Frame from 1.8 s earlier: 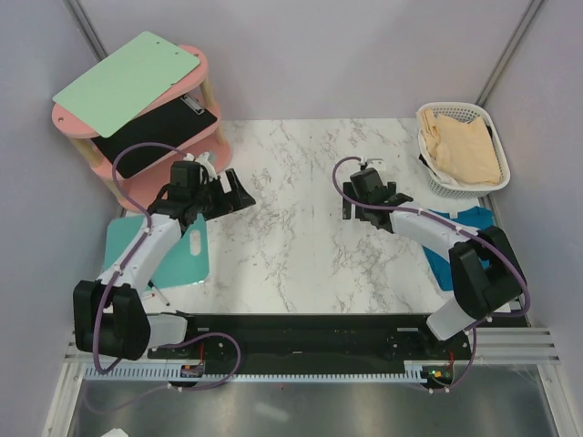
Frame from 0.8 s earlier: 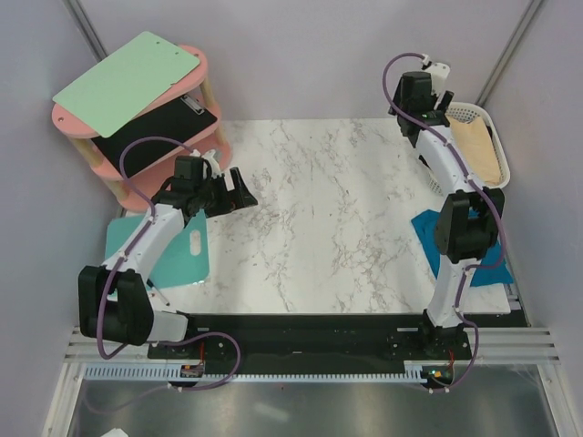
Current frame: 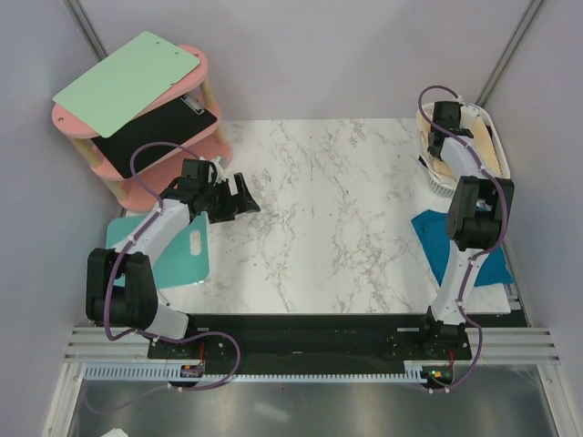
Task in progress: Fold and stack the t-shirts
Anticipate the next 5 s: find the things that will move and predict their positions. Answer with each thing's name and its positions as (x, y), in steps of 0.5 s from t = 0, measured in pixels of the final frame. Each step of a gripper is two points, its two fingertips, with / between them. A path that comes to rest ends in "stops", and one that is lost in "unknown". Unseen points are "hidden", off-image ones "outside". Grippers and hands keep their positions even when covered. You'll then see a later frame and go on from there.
pale yellow t-shirt: (461, 147) (419, 135) (346, 158) (314, 195) (330, 213) (337, 217) (338, 217) (342, 217) (346, 215) stops
robot's left gripper: (235, 217)/(258, 209) (234, 217)/(258, 209) (232, 216)/(256, 208) (230, 215)/(254, 207) (232, 214)/(256, 207) (253, 215)/(278, 211) (255, 213)/(280, 209) (260, 200)/(284, 196) (271, 184)/(289, 180) (282, 181)/(296, 178) (265, 188)/(265, 188)
robot's right gripper: (445, 155)/(445, 155) (453, 120)/(453, 120) (328, 123)/(328, 123) (325, 137)/(325, 137) (389, 217)/(392, 218) (356, 202)/(384, 202) (349, 230)/(354, 229) (375, 197)/(375, 197) (415, 174)/(415, 174) (420, 169)/(420, 169) (419, 160)/(419, 160)

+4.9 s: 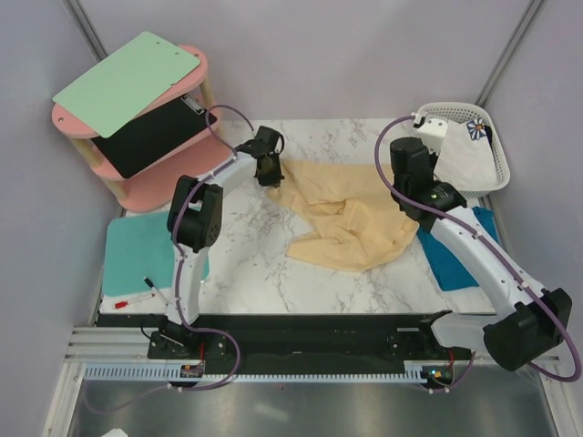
pale yellow t-shirt: (349, 211) (335, 209) (322, 208) (308, 206) (290, 223) (295, 236) stops
robot's left gripper: (277, 184)/(277, 184) (230, 156)/(230, 156) (212, 161)/(212, 161) (180, 165)/(180, 165) (212, 156)/(212, 156) (226, 179)/(226, 179) (201, 180)/(230, 177) (203, 205)/(232, 201) (206, 211)/(234, 206) (212, 224)/(231, 219) (201, 232)/(222, 225)
robot's right gripper: (419, 160)/(419, 160) (428, 153)/(428, 153) (430, 151)/(430, 151) (456, 150)/(456, 150) (396, 149)/(396, 149) (387, 173)/(387, 173) (383, 177)/(413, 180) (385, 235)/(407, 238) (387, 248)/(387, 248) (390, 231)/(390, 231) (392, 224)/(392, 224)

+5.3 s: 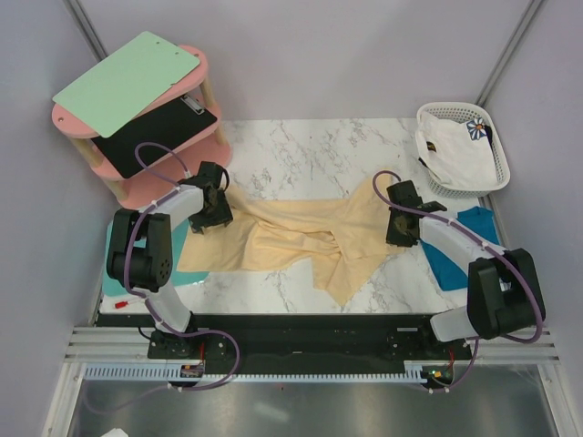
robot's left gripper: (203, 231)/(224, 224) (204, 231)/(226, 224) (205, 232)/(227, 224) (207, 232)/(228, 225) (207, 232)/(228, 225) (208, 231)/(228, 225) (205, 233)/(224, 226) (204, 230)/(223, 222) (205, 224)/(224, 216) (206, 225)/(223, 217) (213, 223)/(213, 223)
robot's right gripper: (392, 242)/(397, 243) (398, 246)/(411, 249) (386, 235)/(414, 243) (384, 224)/(406, 231) (390, 240)/(394, 241) (399, 218)/(399, 218) (401, 214)/(401, 214) (399, 216)/(399, 216) (396, 217)/(396, 217) stops

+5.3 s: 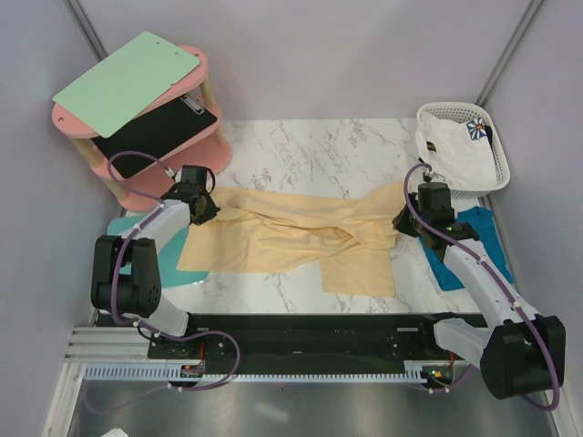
pale yellow t-shirt: (301, 236) (301, 236) (301, 236) (297, 233) (297, 223) (296, 250) (305, 259) (303, 253) (299, 245) (298, 243) (297, 249)
robot's left gripper: (210, 215)/(210, 215) (208, 204)/(210, 203) (213, 211)/(214, 210) (206, 179)/(206, 179) (186, 155)/(186, 155) (97, 193)/(97, 193) (112, 161)/(112, 161) (198, 163)/(198, 163) (204, 150)/(204, 150) (195, 171)/(195, 171) (190, 179)/(190, 179)
robot's right gripper: (394, 221)/(394, 221) (394, 221)/(394, 221) (394, 221)/(394, 221) (400, 197)/(400, 197) (409, 176)/(409, 176) (514, 206)/(514, 206) (505, 148)/(505, 148) (391, 144)/(391, 144) (371, 127)/(371, 127) (377, 147)/(377, 147) (386, 164)/(386, 164)

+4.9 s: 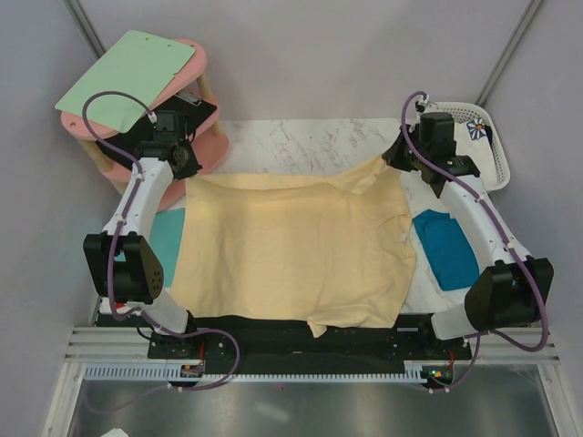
pale yellow t-shirt: (297, 247) (296, 252) (294, 257) (293, 260) (293, 260) (296, 254) (300, 243) (304, 232) stops
robot's left gripper: (191, 173)/(191, 173) (192, 198)/(192, 198) (190, 210)/(190, 210) (174, 214)/(205, 208) (214, 205)/(214, 205) (223, 211)/(223, 211) (226, 207)/(226, 207) (231, 187)/(231, 187) (202, 207)/(232, 201) (203, 253)/(232, 245) (208, 247)/(236, 238)
robot's right gripper: (385, 156)/(385, 156) (383, 191)/(383, 191) (381, 201)/(381, 201) (380, 247)/(403, 255) (393, 221)/(393, 221) (376, 222)/(376, 222) (375, 200)/(375, 200) (378, 178)/(378, 178) (383, 190)/(407, 196) (376, 265)/(396, 271) (347, 294)/(367, 289)

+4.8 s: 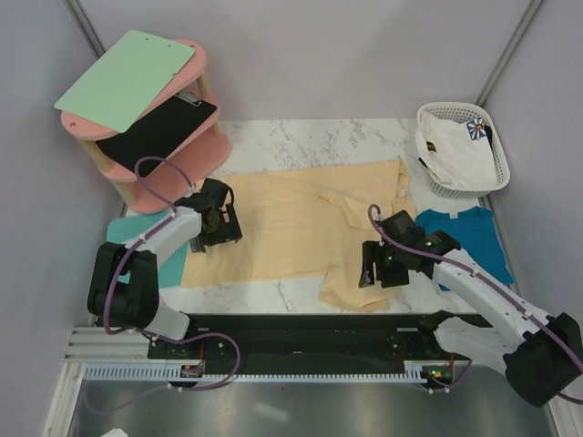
pale yellow t-shirt: (305, 229) (305, 229) (305, 229) (305, 229) (305, 229) (305, 229) (305, 229) (305, 229) (305, 229) (311, 223) (319, 211)
robot's left gripper: (206, 249)/(234, 240) (204, 246)/(231, 232) (204, 245)/(229, 231) (189, 251)/(216, 239) (186, 261)/(209, 254) (179, 265)/(200, 255) (182, 258)/(205, 247) (227, 205)/(227, 205) (239, 202)/(239, 202) (246, 195)/(246, 195) (256, 180)/(256, 180)
robot's right gripper: (359, 285)/(379, 285) (337, 309)/(356, 299) (339, 299)/(339, 299) (345, 281)/(345, 281) (345, 275)/(345, 275) (343, 274)/(343, 274) (326, 283)/(351, 269) (352, 201)/(352, 201) (366, 192)/(366, 192) (371, 181)/(371, 181) (378, 168)/(378, 168)

